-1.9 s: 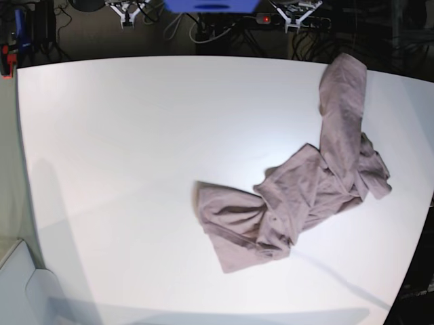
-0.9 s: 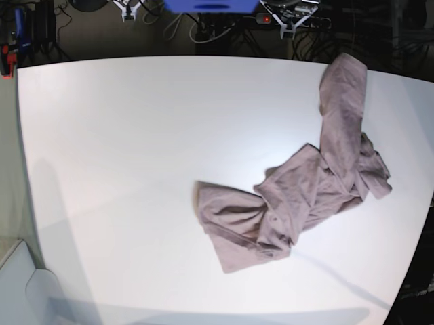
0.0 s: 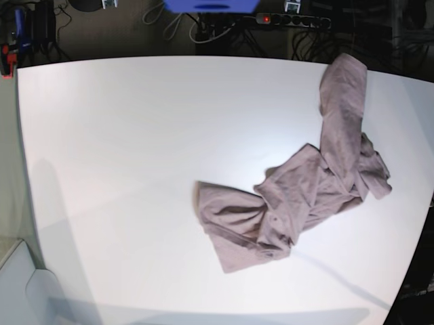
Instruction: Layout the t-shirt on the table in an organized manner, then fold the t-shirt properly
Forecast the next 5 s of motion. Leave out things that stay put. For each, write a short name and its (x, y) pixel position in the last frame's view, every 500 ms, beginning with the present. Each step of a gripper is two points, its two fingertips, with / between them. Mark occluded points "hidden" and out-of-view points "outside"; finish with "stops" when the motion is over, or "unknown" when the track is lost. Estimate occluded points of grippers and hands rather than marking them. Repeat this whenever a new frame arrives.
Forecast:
robot's left gripper: outside outside (314, 24)/(314, 24) (334, 40)/(323, 41) (354, 69)/(331, 72) (353, 81)/(331, 87) (344, 82)/(342, 83) (361, 84)/(359, 84) (374, 84)/(373, 85) (373, 79)/(372, 80) (370, 80)/(368, 81)
robot's right gripper: outside outside (67, 34)/(66, 34) (67, 65)/(62, 65) (85, 106)/(71, 107) (87, 123)/(73, 124) (98, 137)/(84, 139) (164, 189)/(151, 194) (193, 221)/(179, 224) (205, 233)/(190, 235) (215, 216)/(200, 218)

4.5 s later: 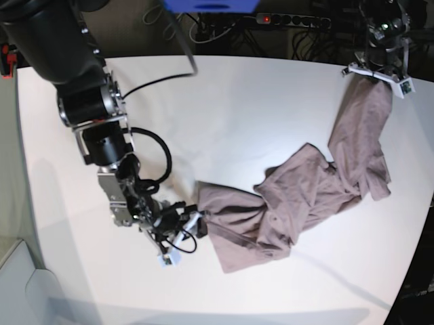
mauve t-shirt: (309, 184) (308, 184) (288, 186) (256, 171) (241, 167) (244, 204) (231, 205) (228, 197) (238, 192) (238, 190) (237, 188)
robot's left gripper: (373, 79)/(372, 80) (370, 80)/(368, 81) (372, 84)/(370, 84) (395, 84)/(394, 85) (401, 90)/(399, 91) (422, 133)/(420, 134) (433, 153)/(432, 154) (402, 137)/(401, 138) (391, 153)/(388, 158) (410, 146)/(395, 168) (406, 127)/(391, 148)
robot's right gripper: (205, 233)/(190, 235) (215, 216)/(200, 218) (187, 238)/(185, 239) (125, 245)/(123, 245) (107, 245)/(105, 245) (111, 277)/(109, 277) (77, 288)/(75, 288) (85, 289)/(83, 289) (134, 280)/(133, 280) (123, 271)/(108, 272) (159, 236)/(143, 236)

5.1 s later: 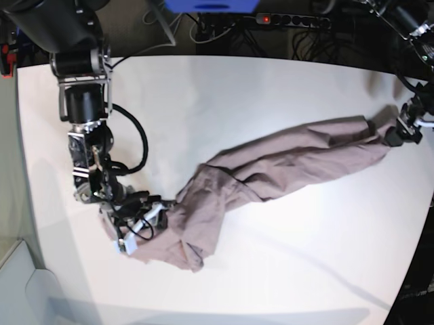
mauve t-shirt: (237, 188) (237, 188) (237, 188) (236, 191) (235, 190) (235, 190) (235, 190) (235, 190) (239, 179) (206, 190) (196, 189)
robot's left gripper: (405, 122)/(390, 143) (408, 122)/(391, 142) (408, 121)/(391, 142) (406, 108)/(389, 128) (399, 103)/(382, 123) (396, 103)/(380, 124) (396, 103)/(380, 123) (396, 102)/(380, 122) (397, 104)/(381, 124) (399, 105)/(383, 126) (393, 107)/(375, 127)
robot's right gripper: (164, 228)/(150, 227) (186, 217)/(171, 218) (186, 256)/(185, 256) (248, 278)/(240, 278) (236, 266)/(215, 271) (160, 208)/(141, 209) (157, 206)/(138, 205) (149, 204)/(148, 204) (122, 230)/(120, 230) (98, 272)/(97, 272) (57, 208)/(56, 208)

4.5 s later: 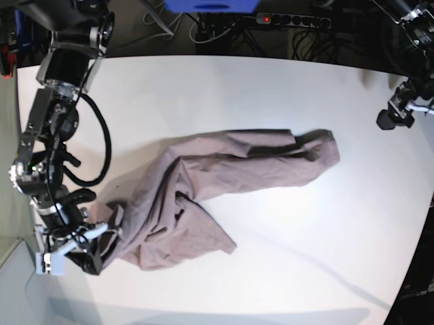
mauve t-shirt: (206, 190) (196, 189) (187, 188) (178, 186) (175, 182) (172, 177) (170, 174) (170, 174) (170, 174) (177, 184) (181, 190)
robot's left gripper: (399, 105)/(383, 126) (393, 107)/(375, 127) (363, 138)/(338, 150) (341, 147)/(315, 157) (343, 147)/(317, 157) (342, 148)/(320, 163) (347, 160)/(322, 175) (330, 162)/(305, 178) (311, 176)/(308, 178) (323, 238)/(322, 239) (306, 268)/(304, 269)
robot's right gripper: (98, 272)/(97, 272) (57, 208)/(56, 208) (61, 163)/(59, 163) (65, 143)/(64, 142) (63, 136)/(62, 136) (58, 122)/(57, 122) (63, 123)/(47, 123) (63, 124)/(47, 124) (63, 124)/(47, 124) (55, 129)/(39, 129) (56, 125)/(40, 126)

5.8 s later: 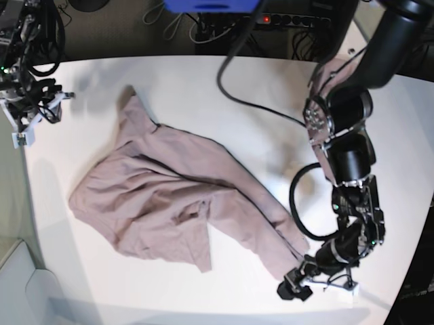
mauve t-shirt: (184, 196) (184, 196) (184, 196) (184, 196) (186, 196) (199, 193) (208, 190) (217, 188) (221, 187) stops
robot's left gripper: (306, 277)/(283, 296) (311, 231)/(289, 244) (302, 217)/(284, 228) (294, 217)/(284, 223) (283, 217)/(282, 218) (308, 231)/(307, 232) (318, 234)/(318, 234) (330, 191)/(329, 191) (351, 191)/(325, 184) (383, 170)/(347, 162) (396, 156)/(361, 150)
robot's right gripper: (60, 120)/(44, 120) (60, 121)/(44, 121) (60, 121)/(43, 121) (60, 121)/(43, 122) (60, 121)/(43, 122) (58, 122)/(42, 123) (58, 122)/(42, 123) (61, 121)/(44, 121) (120, 113)/(103, 117) (158, 98)/(139, 105) (173, 98)/(155, 104)

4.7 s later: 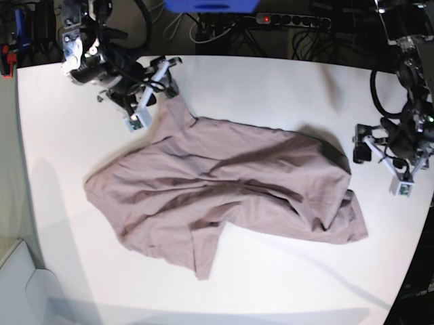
mauve t-shirt: (221, 187) (221, 187) (221, 188) (220, 190) (212, 186) (199, 177) (199, 177) (199, 178) (185, 186) (174, 200) (184, 210)
robot's left gripper: (392, 164)/(356, 158) (394, 149)/(360, 143) (394, 147)/(360, 141) (398, 142)/(363, 135) (402, 129)/(368, 120) (341, 143)/(306, 129) (296, 119)/(262, 111) (294, 129)/(279, 128) (293, 167)/(291, 167) (310, 222)/(309, 222) (315, 247)/(314, 247)
robot's right gripper: (175, 95)/(156, 102) (178, 102)/(160, 108) (174, 106)/(170, 107) (139, 137)/(138, 137) (58, 196)/(57, 197) (69, 183)/(67, 183) (64, 184)/(63, 184) (65, 184)/(63, 184) (65, 184)/(63, 184) (65, 184)/(63, 184) (59, 187)/(58, 188)

